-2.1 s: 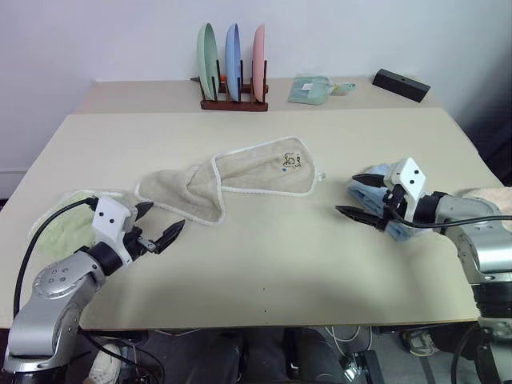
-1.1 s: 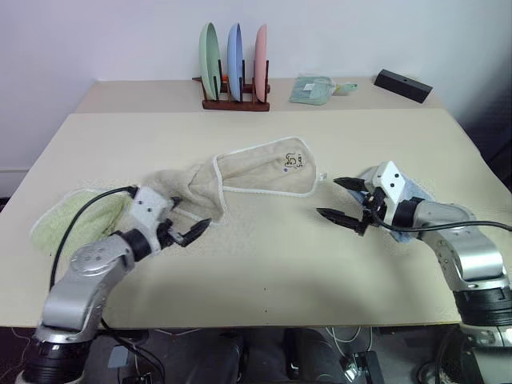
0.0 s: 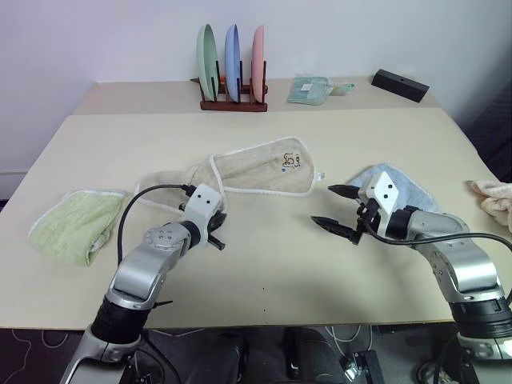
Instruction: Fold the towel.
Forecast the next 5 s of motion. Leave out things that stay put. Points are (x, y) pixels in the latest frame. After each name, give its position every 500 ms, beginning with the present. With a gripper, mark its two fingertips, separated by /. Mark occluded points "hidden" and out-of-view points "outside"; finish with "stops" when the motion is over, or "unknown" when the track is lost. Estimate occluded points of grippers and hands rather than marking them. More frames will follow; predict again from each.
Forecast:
beige towel: (230, 178) (227, 181) (218, 205) (211, 223) (212, 221) (217, 219) (222, 217) (222, 188) (212, 123) (236, 205) (237, 237)
left gripper: (208, 208)/(226, 214) (209, 216)/(213, 219) (188, 270)/(192, 274) (143, 279)/(148, 283) (149, 270)/(153, 274) (148, 262)/(153, 266) (148, 253)/(152, 257) (135, 200)/(140, 204) (103, 115)/(108, 119) (125, 220)/(130, 224) (129, 263)/(134, 268)
right gripper: (327, 188)/(310, 217) (325, 188)/(308, 218) (318, 175)/(304, 208) (305, 153)/(298, 188) (307, 176)/(310, 209) (315, 186)/(318, 207) (324, 195)/(326, 205) (330, 168)/(332, 173) (334, 110)/(335, 115) (337, 206)/(339, 212) (352, 257)/(351, 265)

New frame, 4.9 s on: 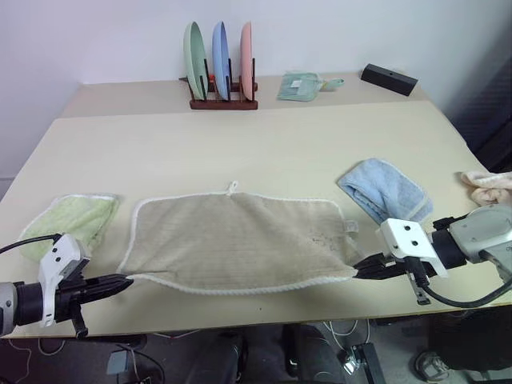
beige towel: (238, 240) (234, 226) (237, 220) (238, 217) (239, 217) (245, 217) (261, 219) (267, 220) (267, 220) (259, 219) (256, 217)
left gripper: (129, 276)/(134, 281) (129, 212)/(134, 215) (137, 201)/(143, 206) (144, 196)/(158, 208) (175, 215)/(188, 233) (177, 226)/(188, 245) (181, 224)/(192, 243) (194, 217)/(205, 235) (223, 214)/(234, 234) (244, 234)/(252, 257) (237, 232)/(246, 254)
right gripper: (353, 267)/(352, 276) (348, 214)/(346, 222) (337, 202)/(335, 211) (337, 192)/(335, 213) (351, 214)/(351, 241) (344, 224)/(342, 237) (368, 228)/(366, 239) (377, 229)/(364, 250) (337, 232)/(341, 238) (355, 215)/(356, 221) (348, 216)/(350, 220)

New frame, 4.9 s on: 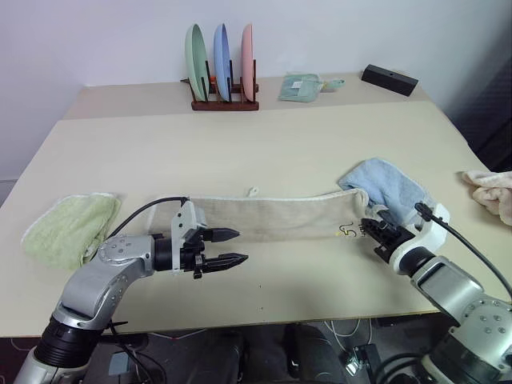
beige towel: (259, 218) (245, 217) (238, 221) (237, 221) (237, 221) (236, 223) (236, 223) (236, 223) (235, 223) (233, 221) (215, 216)
left gripper: (240, 234)/(249, 256) (224, 225)/(234, 245) (211, 222)/(222, 240) (208, 220)/(220, 237) (205, 220)/(217, 237) (204, 220)/(217, 238) (201, 224)/(214, 240) (179, 229)/(197, 239) (174, 226)/(176, 224) (162, 214)/(165, 213) (148, 194)/(152, 194)
right gripper: (361, 219)/(362, 223) (299, 205)/(302, 209) (268, 209)/(264, 214) (251, 207)/(243, 226) (274, 184)/(270, 192) (262, 217)/(259, 221) (256, 218)/(253, 226) (275, 175)/(265, 214) (274, 171)/(266, 211) (276, 175)/(266, 215) (278, 179)/(268, 218)

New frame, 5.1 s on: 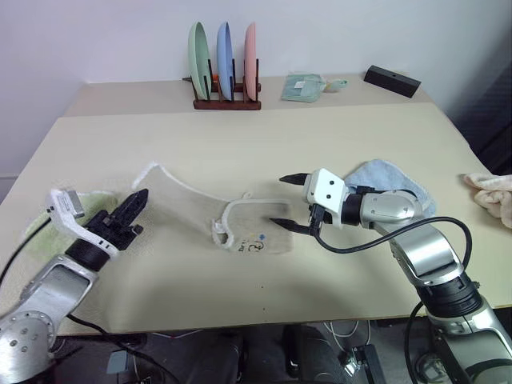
beige towel: (211, 214) (243, 224) (247, 227) (247, 228) (247, 229) (247, 230) (247, 230) (247, 230) (242, 233) (308, 144) (385, 181)
left gripper: (146, 190)/(149, 190) (236, 227)/(243, 233) (261, 235)/(266, 246) (222, 204)/(232, 215) (226, 210)/(234, 217) (229, 215)/(235, 221) (216, 216)/(222, 222) (206, 226)/(211, 234) (208, 227)/(214, 236) (210, 215)/(214, 223) (224, 213)/(229, 221)
right gripper: (278, 179)/(269, 218) (294, 175)/(281, 211) (308, 171)/(293, 205) (309, 177)/(302, 193) (275, 207)/(272, 213) (265, 216)/(263, 222) (274, 214)/(271, 221) (270, 226)/(267, 228) (259, 222)/(258, 224) (326, 137)/(329, 140) (404, 191)/(406, 195)

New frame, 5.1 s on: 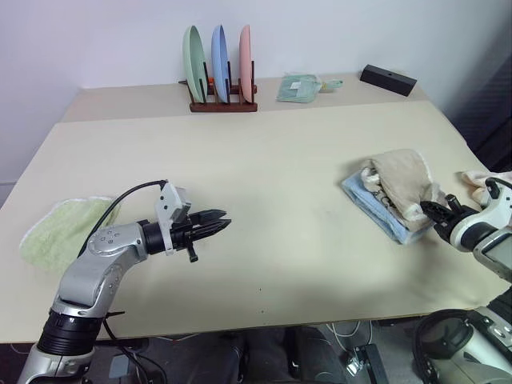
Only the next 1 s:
left gripper: (227, 212)/(232, 220) (228, 214)/(232, 222) (207, 208)/(213, 215)
right gripper: (420, 202)/(422, 206) (452, 170)/(452, 176) (405, 154)/(392, 172)

